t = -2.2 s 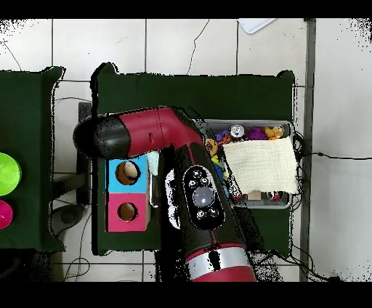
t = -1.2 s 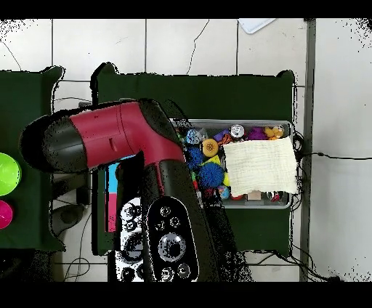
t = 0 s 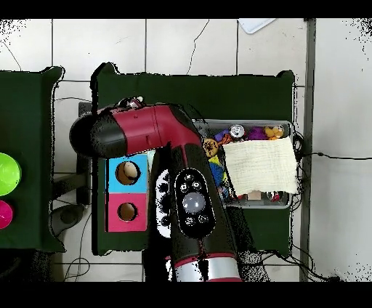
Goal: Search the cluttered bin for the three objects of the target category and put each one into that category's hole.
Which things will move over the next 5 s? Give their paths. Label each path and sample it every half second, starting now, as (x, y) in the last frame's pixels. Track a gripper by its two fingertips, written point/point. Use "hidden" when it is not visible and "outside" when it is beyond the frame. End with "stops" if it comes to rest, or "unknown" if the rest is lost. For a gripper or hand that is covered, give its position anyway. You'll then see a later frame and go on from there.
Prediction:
polka-dot plush toy: (133, 113) (136, 116) (137, 120) (135, 125) (130, 134) (123, 142) (121, 144) (125, 137) (127, 134) (129, 138) (126, 140)
gripper: (131, 109)/(131, 109) (137, 115)/(137, 115) (144, 127)/(144, 127) (142, 136)/(142, 136) (132, 146)/(132, 146) (125, 155)/(125, 155) (120, 158)/(120, 158) (116, 149)/(124, 141) (113, 141)/(122, 133) (111, 139)/(119, 130) (115, 145)/(125, 136)

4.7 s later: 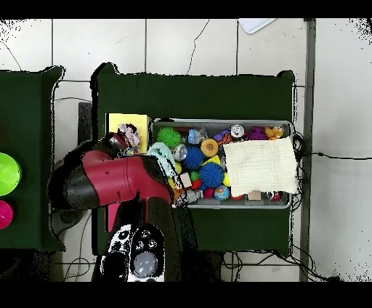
gripper: (112, 141)/(122, 133) (122, 147)/(132, 138) (148, 130)/(160, 122) (179, 103)/(193, 96) (215, 89)/(230, 82) (249, 85)/(264, 78) (269, 90)/(283, 84) (277, 102)/(290, 96) (261, 110)/(273, 103) (249, 117)/(260, 110) (248, 125)/(258, 119)

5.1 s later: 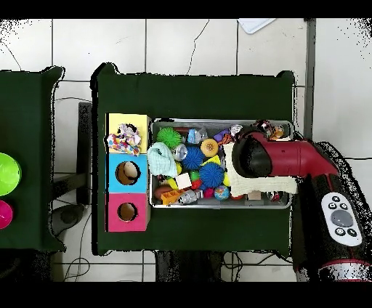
cream cloth: (261, 166) (261, 166) (261, 166) (260, 166) (259, 167) (257, 167) (256, 167) (255, 169) (253, 171) (249, 172) (243, 174)
gripper: (248, 126)/(259, 119) (252, 133)/(262, 127) (256, 136)/(266, 130) (262, 144)/(272, 138) (260, 155)/(269, 149) (257, 153)/(266, 147) (259, 152)/(259, 152) (260, 155)/(260, 155) (255, 165)/(255, 165) (240, 169)/(240, 169) (228, 179)/(228, 179)

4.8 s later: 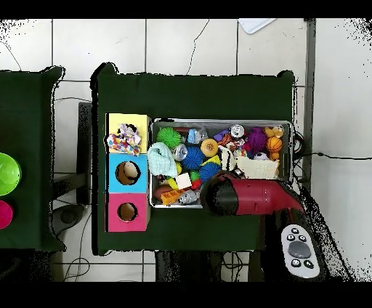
cream cloth: (246, 173) (240, 175) (235, 177) stops
gripper: (232, 174)/(232, 174) (227, 182)/(227, 182) (222, 188)/(222, 188) (217, 189)/(227, 182) (225, 168)/(236, 163) (227, 150)/(239, 145) (224, 154)/(234, 147) (223, 156)/(232, 150) (232, 152)/(241, 145) (239, 145)/(249, 138) (243, 140)/(252, 133)

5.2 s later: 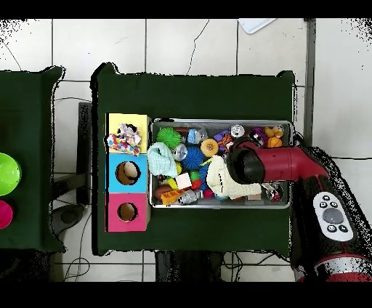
polka-dot plush toy with pink trim: (237, 151) (237, 151) (237, 151) (237, 151) (237, 150) (236, 149) (234, 148) (231, 146) (224, 142) (207, 135) (183, 127)
orange black-striped toy: (226, 142) (226, 142) (226, 142) (226, 142) (226, 142) (225, 141) (223, 140) (219, 139) (212, 138) (209, 138) hidden
gripper: (242, 140)/(251, 133) (241, 144)/(250, 137) (241, 151)/(250, 144) (240, 155)/(248, 148) (239, 155)/(248, 149) (235, 152)/(244, 147) (235, 146)/(237, 145) (234, 145)/(234, 145) (225, 145)/(225, 145) (212, 139)/(212, 139) (178, 129)/(178, 129)

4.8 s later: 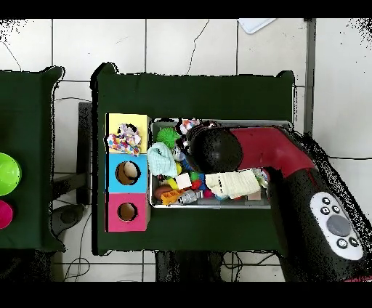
polka-dot plush toy with pink trim: (192, 129) (169, 125) (163, 125) (165, 125) (163, 126) (159, 128) (158, 129) (158, 124) (148, 120) (144, 123) (147, 124)
gripper: (194, 133)/(194, 133) (164, 127)/(164, 127) (163, 130)/(163, 130) (171, 131)/(171, 131) (168, 127)/(168, 127) (159, 135)/(159, 135) (160, 135)/(160, 135) (162, 130)/(162, 130) (148, 125)/(148, 125) (142, 128)/(142, 128) (145, 130)/(145, 130)

